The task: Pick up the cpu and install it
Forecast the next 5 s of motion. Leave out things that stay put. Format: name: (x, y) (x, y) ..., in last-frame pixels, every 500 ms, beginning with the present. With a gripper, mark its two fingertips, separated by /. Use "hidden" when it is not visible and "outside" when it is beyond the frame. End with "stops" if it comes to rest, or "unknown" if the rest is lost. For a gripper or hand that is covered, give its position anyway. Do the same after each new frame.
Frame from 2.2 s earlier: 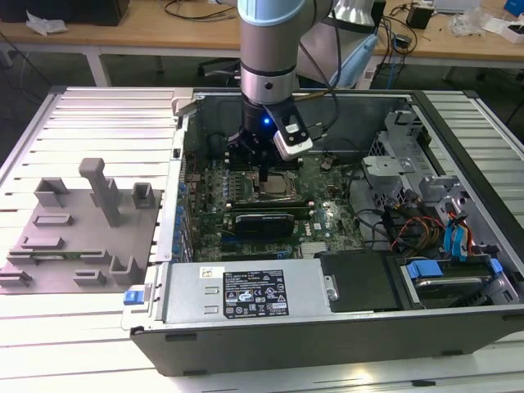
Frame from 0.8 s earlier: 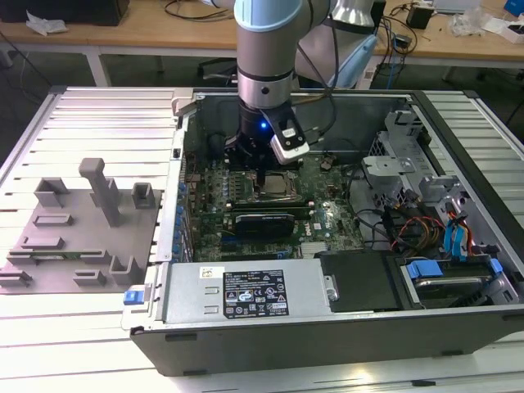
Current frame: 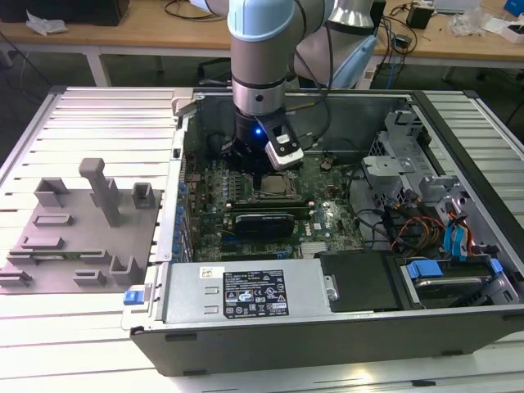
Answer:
gripper: (257, 187)/(257, 187) (257, 188)/(257, 188) (257, 188)/(257, 188) (257, 189)/(256, 189) (257, 189)/(257, 189) (257, 186)/(257, 186) (257, 182)/(257, 182) (259, 179)/(258, 179) (270, 179)/(270, 179) (277, 179)/(276, 179) (277, 180)/(277, 180)

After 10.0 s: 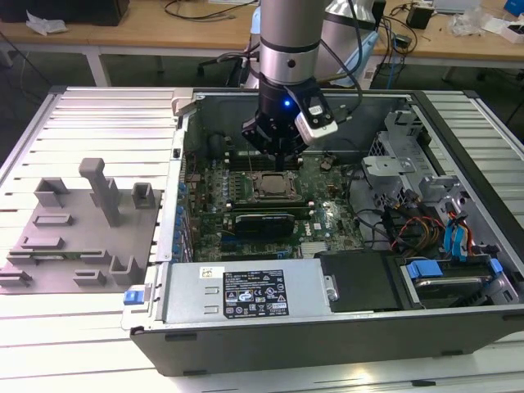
gripper: (278, 170)/(278, 170) (276, 170)/(275, 170) (269, 170)/(268, 170) (261, 170)/(261, 170) (251, 170)/(251, 170) (245, 170)/(245, 170) (244, 169)/(244, 169) (243, 165)/(242, 165) (241, 158)/(241, 158) (240, 152)/(240, 152) (240, 151)/(240, 151)

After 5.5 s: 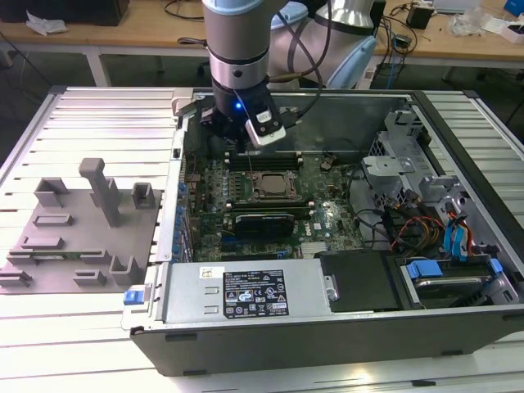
metal CPU socket locking lever: (250, 162) (269, 165) stops
gripper: (242, 151)/(242, 151) (255, 151)/(255, 151) (266, 152)/(265, 152) (270, 152)/(270, 152) (270, 154)/(269, 154) (269, 159)/(269, 159) (269, 161)/(269, 161) (270, 163)/(269, 163) stops

